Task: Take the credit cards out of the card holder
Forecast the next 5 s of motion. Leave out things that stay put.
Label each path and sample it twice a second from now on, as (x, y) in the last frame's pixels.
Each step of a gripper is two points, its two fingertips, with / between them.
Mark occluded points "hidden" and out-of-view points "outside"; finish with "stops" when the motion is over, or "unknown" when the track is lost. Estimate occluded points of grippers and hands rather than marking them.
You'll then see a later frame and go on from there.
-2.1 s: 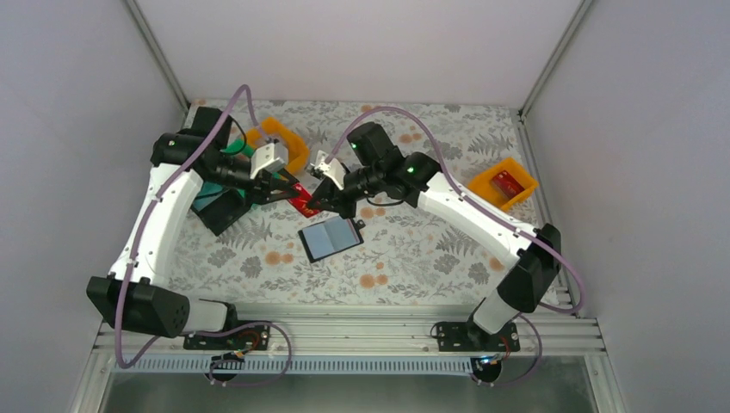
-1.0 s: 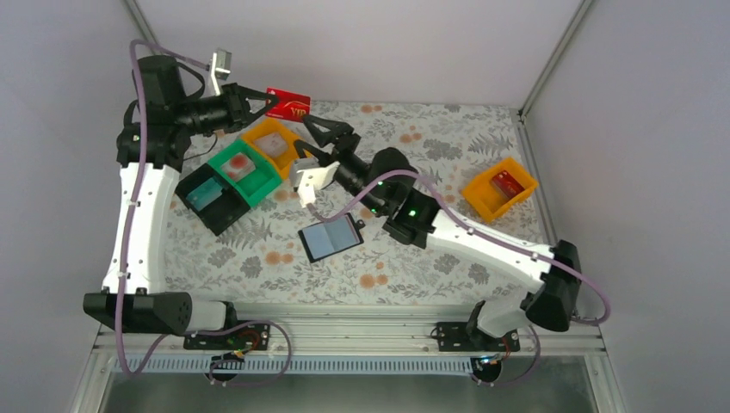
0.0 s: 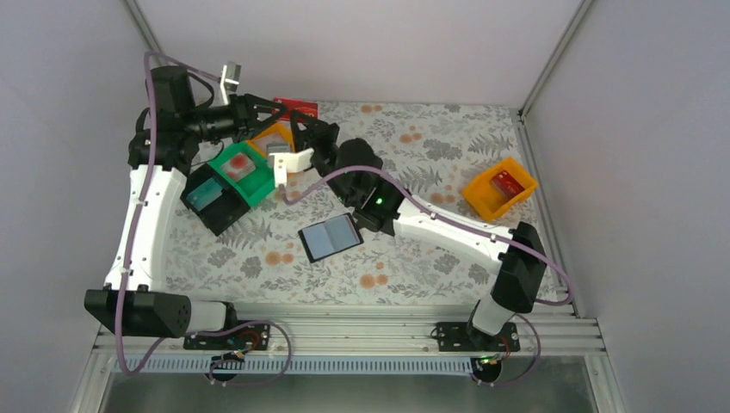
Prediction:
red VIP card: (295, 111) hidden hidden (504, 184) hidden hidden hidden (508, 184) stops
robot's left gripper: (283, 114)/(286, 109) (267, 140)/(294, 151) (260, 144)/(289, 160) (267, 149)/(293, 165) (270, 152)/(295, 167) (271, 153)/(296, 168) (272, 153)/(297, 168) (274, 157)/(295, 180) (286, 220)/(295, 243) (297, 238)/(300, 259) (299, 239)/(302, 256)
robot's right gripper: (293, 112)/(293, 111) (442, 117)/(443, 116) (507, 153)/(508, 152) (509, 172)/(510, 171) (510, 177)/(511, 176) (505, 182)/(519, 169) (500, 184)/(525, 161) (495, 139)/(529, 118) (367, 153)/(389, 140) (334, 226)/(347, 221) (326, 233)/(339, 229)

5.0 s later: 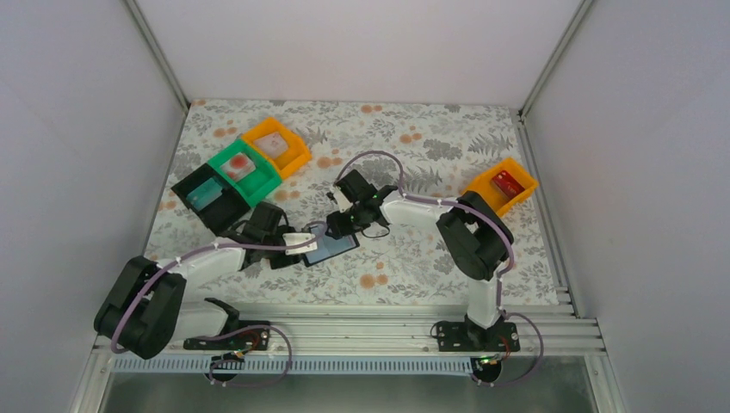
black card holder with blue sleeves: (327, 241) (330, 240) (330, 240) (330, 240) (329, 240) (323, 240) (319, 240) stops
robot's left gripper: (299, 239)/(302, 256) (300, 237)/(302, 255) (295, 234)/(299, 256) (294, 229)/(300, 254) (296, 225)/(303, 250) (305, 214)/(313, 241) (313, 216)/(320, 246) (312, 218)/(319, 246) (311, 212)/(316, 242) (321, 213)/(320, 243) (324, 233)/(324, 237)
robot's right gripper: (326, 233)/(339, 229) (317, 235)/(330, 232) (341, 226)/(363, 220) (352, 228)/(378, 220) (356, 227)/(366, 224) (352, 222)/(353, 221) (338, 223)/(340, 221) (332, 230)/(338, 227) (331, 226)/(332, 225) (326, 227)/(326, 226) (326, 227)/(326, 225)

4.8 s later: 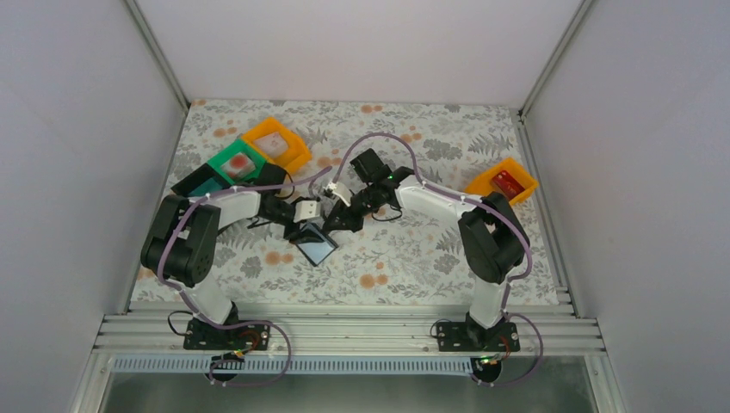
black card holder with blue sleeves: (314, 243) (319, 245) (319, 242) (321, 233) (332, 208) (330, 182) (328, 156) (327, 151) (323, 151) (315, 148) (323, 157)
teal card: hidden hidden hidden hidden (337, 202) (340, 178) (343, 153) (343, 148) (343, 149) hidden (341, 161)
robot's left gripper: (326, 219)/(324, 241) (323, 233)/(322, 236) (323, 226)/(322, 229) (325, 225)/(324, 228) (304, 174)/(309, 206) (298, 149)/(309, 174) (287, 128)/(305, 161) (307, 144)/(309, 169) (310, 157)/(310, 159) (307, 159)/(308, 161) (304, 163)/(304, 166)
robot's right gripper: (324, 228)/(325, 227) (335, 228)/(340, 216) (335, 224)/(337, 217) (332, 225)/(333, 223) (351, 196)/(353, 195) (353, 172)/(356, 171) (353, 156)/(355, 155) (353, 157)/(354, 155) (351, 163)/(364, 148) (366, 184)/(375, 151) (356, 190)/(362, 159)

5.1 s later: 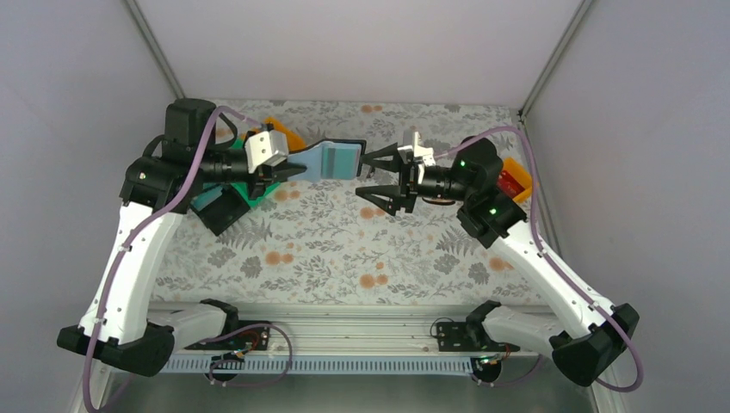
robot's right gripper: (357, 190)/(361, 159) (356, 189)/(360, 158) (356, 190)/(360, 158) (351, 182)/(355, 152) (344, 194)/(345, 163) (308, 216)/(306, 183) (334, 236)/(327, 198) (339, 212)/(340, 186) (356, 200)/(361, 174) (352, 190)/(362, 165) (338, 196)/(347, 169)

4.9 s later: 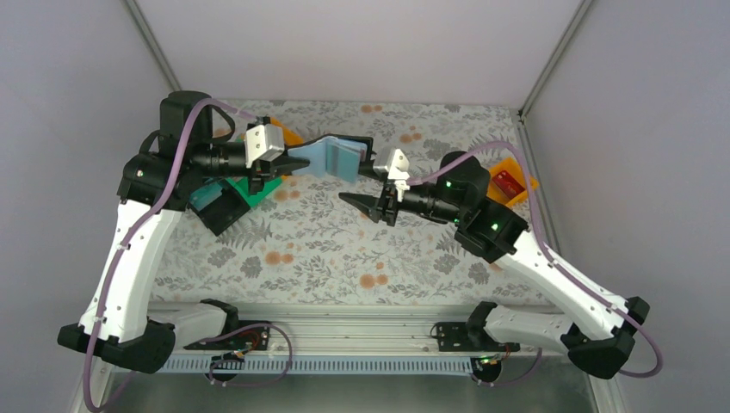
black card holder with blue sleeves: (330, 157) (330, 160) (325, 157) (321, 155) (327, 169) (330, 176) stops
teal card: (343, 162) (332, 168) (325, 169) (318, 171) (311, 178) (317, 186) stops
robot's left gripper: (308, 158)/(308, 161) (310, 163)/(310, 165) (310, 165)/(310, 168) (310, 166)/(310, 169) (308, 169)/(308, 172) (308, 169)/(308, 187) (309, 179)/(306, 208) (308, 190)/(308, 192) stops
robot's right gripper: (341, 194)/(350, 167) (325, 201)/(331, 173) (319, 185)/(325, 164) (320, 172)/(334, 146) (319, 190)/(321, 179) (323, 189)/(323, 187) (332, 186)/(332, 184) (327, 194)/(327, 185) (340, 188)/(342, 177) (335, 189)/(335, 181) (330, 188)/(331, 182)

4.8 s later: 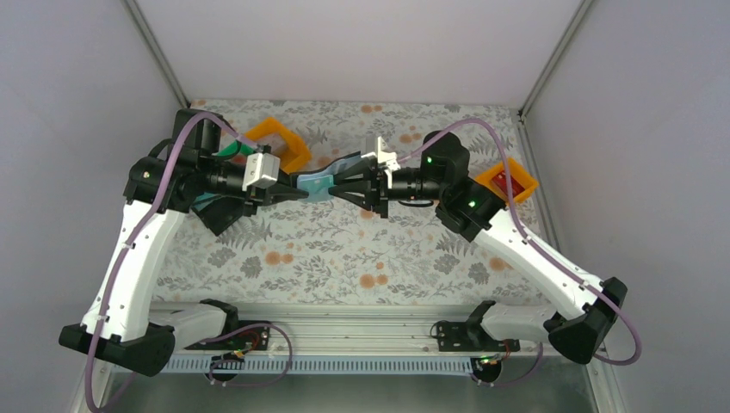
black card holder with blue sleeves: (330, 177) (333, 177) (334, 175) (339, 186) (347, 217) (341, 232) stops
teal card: (316, 187) (321, 185) (345, 171) (380, 152) (381, 158) (376, 163) (370, 161) (344, 174) (310, 195) (286, 203) (268, 202)
robot's left gripper: (308, 191)/(308, 193) (310, 187)/(309, 195) (311, 185)/(311, 187) (323, 201)/(323, 201) (335, 221)/(335, 221) (307, 228)/(314, 232) (299, 174)/(307, 187) (247, 131)/(265, 183) (272, 194)/(267, 213) (273, 208)/(269, 213) (269, 207)/(269, 207)
robot's right gripper: (330, 189)/(331, 180) (334, 185)/(334, 183) (355, 178)/(355, 176) (397, 150)/(398, 150) (389, 162)/(390, 161) (384, 168)/(385, 167) (379, 163)/(379, 163) (351, 175)/(351, 175) (325, 193)/(326, 193) (292, 201)/(293, 200) (282, 207)/(283, 206)

